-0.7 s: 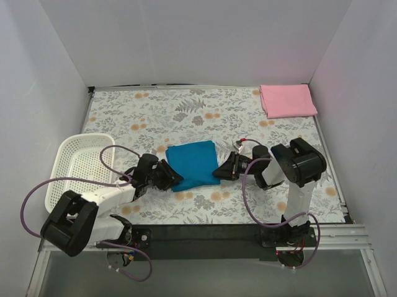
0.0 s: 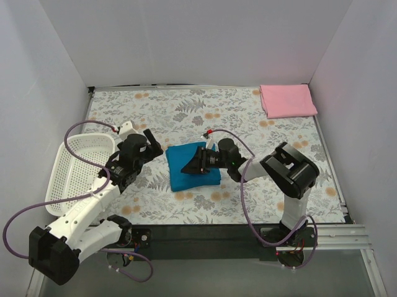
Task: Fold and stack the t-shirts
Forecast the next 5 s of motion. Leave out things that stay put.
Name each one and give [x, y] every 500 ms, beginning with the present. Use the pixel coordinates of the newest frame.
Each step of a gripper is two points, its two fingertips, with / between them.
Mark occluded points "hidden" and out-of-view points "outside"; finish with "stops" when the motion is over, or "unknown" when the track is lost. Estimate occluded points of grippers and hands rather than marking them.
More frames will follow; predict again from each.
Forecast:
folded blue t-shirt: [193, 166] [199, 165] [202, 164] stops
robot's left gripper: [143, 152]/[159, 144] [139, 153]/[155, 146] [140, 153]/[156, 146] [144, 153]/[160, 147] [147, 155]/[164, 149] [169, 161]/[186, 161] [212, 172]/[226, 178] [223, 176]/[233, 182] [226, 179]/[227, 180] [223, 179]/[224, 180] [223, 177]/[224, 178]
robot's right gripper: [181, 170]/[184, 171] [192, 172]/[195, 174] [190, 155]/[192, 156] [199, 147]/[201, 149] [211, 143]/[213, 145] [232, 133]/[236, 134] [258, 154]/[276, 157] [259, 167]/[278, 170] [255, 170]/[272, 173] [239, 170]/[252, 176] [226, 163]/[234, 171]

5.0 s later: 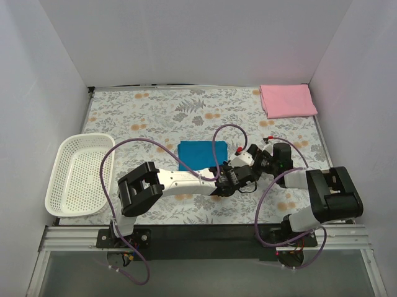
folded blue t-shirt: [203, 163] [203, 163] [203, 163] [215, 143] [237, 118] [255, 105] [273, 98] [286, 96] stops
robot's left gripper: [223, 177]/[224, 178] [223, 177]/[224, 178] [217, 173]/[229, 179] [160, 138]/[180, 138] [147, 155]/[167, 154] [147, 158]/[166, 158] [148, 160]/[166, 161] [148, 161]/[166, 162] [148, 161]/[166, 162] [145, 152]/[164, 150] [130, 153]/[149, 146]
robot's right gripper: [231, 164]/[239, 172] [215, 166]/[220, 171] [218, 171]/[218, 171] [232, 143]/[232, 143] [255, 113]/[255, 113] [275, 99]/[275, 99] [291, 95]/[291, 95] [303, 101]/[303, 101] [301, 105]/[310, 108] [302, 96]/[323, 104] [304, 132]/[330, 138]

